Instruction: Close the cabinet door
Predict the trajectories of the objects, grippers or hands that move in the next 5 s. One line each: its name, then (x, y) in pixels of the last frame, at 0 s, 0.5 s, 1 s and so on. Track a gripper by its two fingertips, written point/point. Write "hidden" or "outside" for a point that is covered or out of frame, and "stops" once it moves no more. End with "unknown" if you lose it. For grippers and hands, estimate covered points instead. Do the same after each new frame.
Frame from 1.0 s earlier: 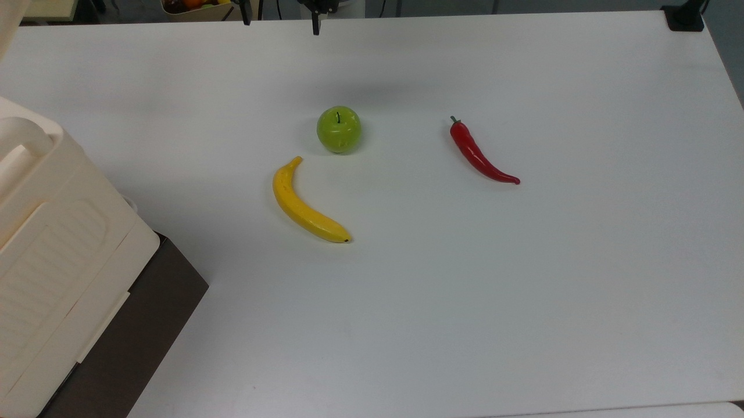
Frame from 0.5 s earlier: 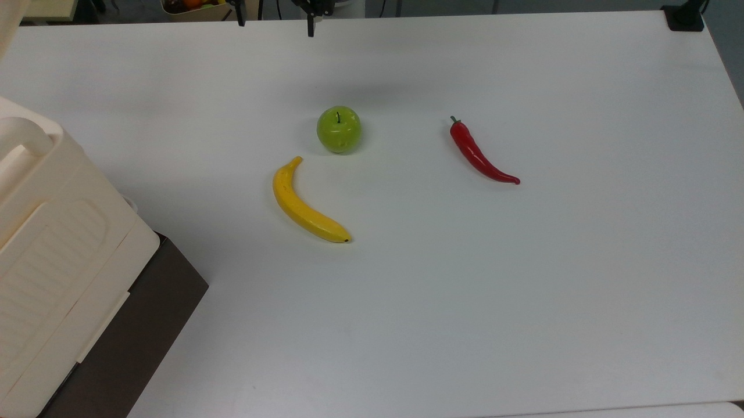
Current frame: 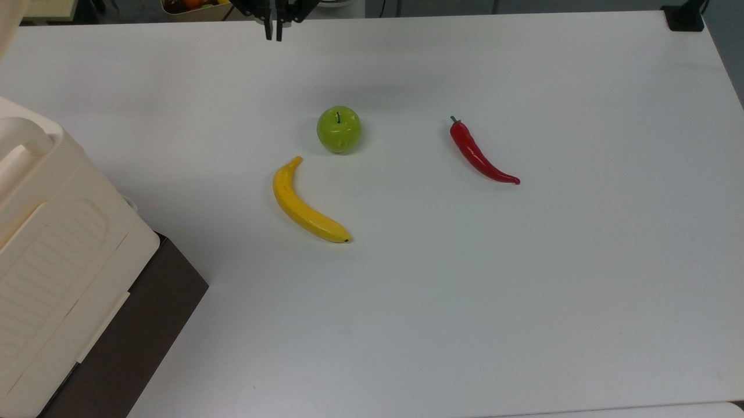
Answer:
cream cabinet door: (5, 23) (5, 23) (5, 23) (5, 23) (5, 23) (5, 23) (6, 24) (22, 30) (48, 60) (63, 98) hidden
gripper: (271, 38)/(280, 39) (253, 33)/(253, 33) outside outside outside outside outside outside (33, 14)/(34, 14) outside outside

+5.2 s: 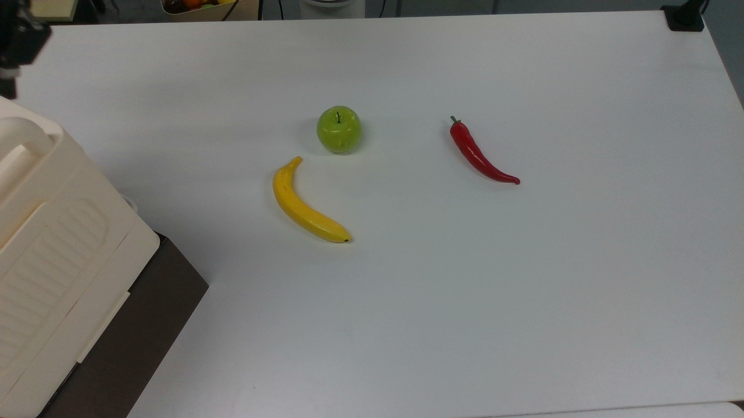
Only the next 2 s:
gripper: (7, 95)/(7, 95) (159, 94)/(160, 94) (286, 62)/(289, 62) (282, 50)/(309, 52) (241, 24)/(304, 34)

